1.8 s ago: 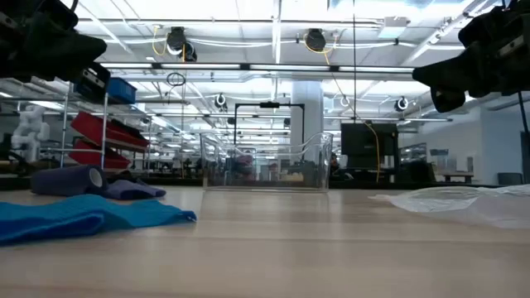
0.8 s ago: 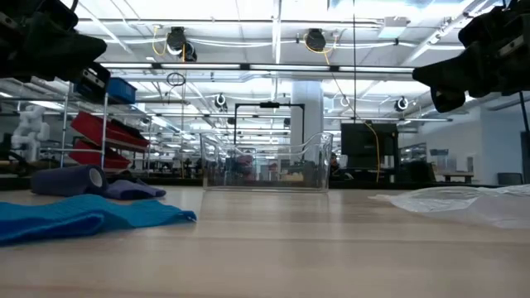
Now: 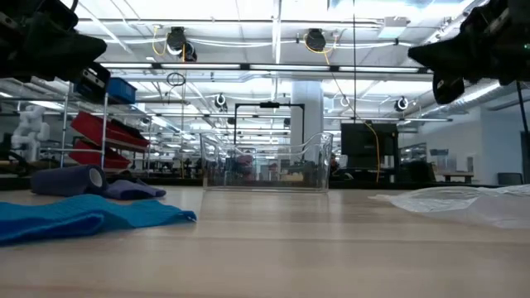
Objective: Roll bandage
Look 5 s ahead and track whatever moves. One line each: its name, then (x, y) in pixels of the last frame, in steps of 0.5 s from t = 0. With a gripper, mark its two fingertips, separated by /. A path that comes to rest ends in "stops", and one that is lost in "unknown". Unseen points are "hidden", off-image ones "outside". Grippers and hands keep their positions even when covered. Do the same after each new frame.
robot's left gripper: (103, 48)/(102, 48) (111, 54)/(111, 53) (121, 57)/(120, 57) (122, 29)/(121, 29) (123, 20)/(122, 19) (122, 19)/(122, 19) (125, 22)/(124, 21) (125, 23)/(125, 23) (128, 33)/(127, 32) (127, 31)/(127, 31) (122, 38)/(122, 38)
robot's right gripper: (407, 50)/(407, 50) (388, 68)/(388, 68) (304, 49)/(305, 54) (212, 97)/(216, 102) (112, 138)/(122, 138) (95, 171)/(105, 165) (87, 172)/(98, 165) (84, 168)/(93, 161) (90, 164)/(93, 161) (110, 172)/(110, 172) (140, 153)/(140, 153)

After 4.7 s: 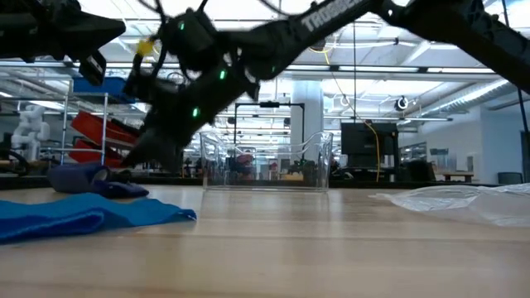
purple bandage roll: (90, 180) (79, 182) (79, 182) (79, 182) (79, 182) (83, 182) (98, 184) (115, 185) (134, 187) (145, 188) (147, 189)
robot's left gripper: (125, 29)/(125, 28) (118, 73)/(118, 72) (98, 117)/(98, 117) (102, 107)/(102, 107) (52, 141)/(52, 141) (44, 163)/(44, 163) (58, 181)/(58, 181) (91, 185)/(91, 185) (101, 196)/(101, 196) stops
robot's right gripper: (125, 160)/(125, 160) (140, 158)/(140, 158) (141, 143)/(141, 143) (147, 126)/(147, 126) (139, 126)/(139, 126) (140, 135)/(140, 135) (148, 149)/(148, 149) (182, 141)/(183, 141) (155, 125)/(160, 126) (125, 175)/(135, 165) (149, 189)/(156, 176)

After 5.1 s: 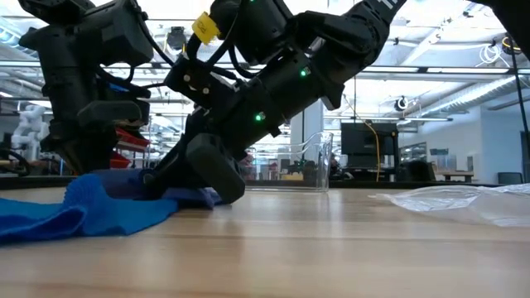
purple bandage roll: (147, 189) (150, 184) (156, 183) (157, 184) (156, 186) (153, 187) (144, 184) (148, 174) (184, 144) (229, 85) (274, 25)
robot's left gripper: (99, 196)/(99, 196) (100, 196)/(100, 196) (101, 195)/(101, 195) (102, 195)/(102, 195) (101, 195)/(101, 195) (102, 195)/(102, 195) (113, 192)/(113, 192) (124, 188)/(124, 188) (154, 137)/(154, 137) (208, 28)/(208, 28) outside
robot's right gripper: (150, 187)/(156, 174) (158, 171)/(165, 157) (169, 180)/(174, 165) (180, 177)/(183, 164) (175, 176)/(180, 165) (172, 177)/(176, 166) (159, 174)/(164, 165) (150, 174)/(150, 173) (200, 134)/(200, 134) (271, 21)/(271, 21) outside

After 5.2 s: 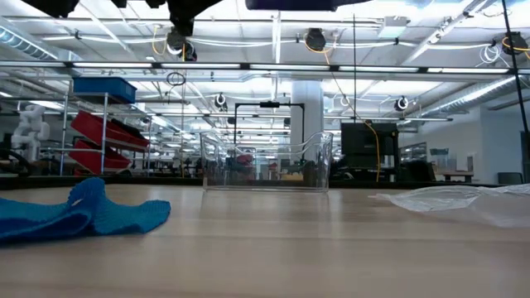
purple bandage roll: (291, 2) (288, 14) (285, 27) (279, 40) (279, 43) (292, 39) (301, 43) (310, 48) (311, 57) (303, 70) (302, 75)
robot's left gripper: outside outside (265, 5)/(265, 4) (239, 52)/(238, 51) (234, 56)/(233, 52) (246, 63)/(245, 55) (251, 26)/(247, 12) (261, 18)/(260, 5) outside outside (260, 1)/outside
robot's right gripper: outside outside outside (315, 4)/(315, 4) outside outside outside outside outside outside outside

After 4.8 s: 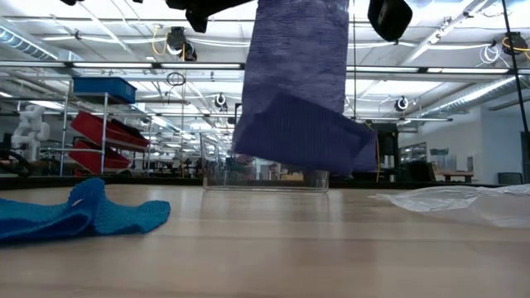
purple bandage roll: (301, 74) (304, 77) (307, 79) (307, 79) (295, 71) (283, 62) (278, 46) (275, 31) (281, 21) (283, 14) (285, 10)
robot's left gripper: outside (258, 2)/outside outside outside outside (242, 40)/(244, 33) (258, 41)/(255, 33) outside outside outside outside
robot's right gripper: outside outside outside outside outside outside outside outside (312, 34)/(312, 34) (318, 35)/(318, 35) (320, 15)/(320, 15)

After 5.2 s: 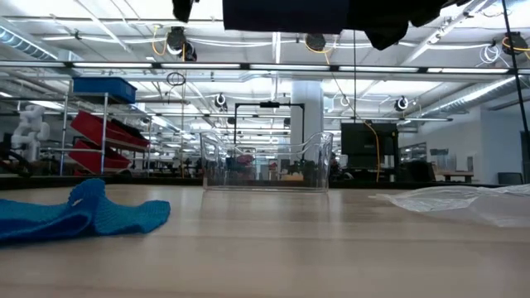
purple bandage roll: (287, 8) (291, 10) (296, 8) (300, 6) (298, 48) hidden hidden hidden (296, 51) (278, 68) (272, 60)
robot's left gripper: outside (260, 8)/(261, 6) outside (265, 12)/outside outside outside outside outside outside (308, 3)/outside (308, 12)/outside
robot's right gripper: (323, 18)/(323, 18) (331, 18)/(331, 18) (337, 16)/(337, 16) (341, 12)/(341, 12) outside outside outside outside (324, 35)/(324, 35) (301, 49)/(301, 49) (299, 44)/(299, 44)

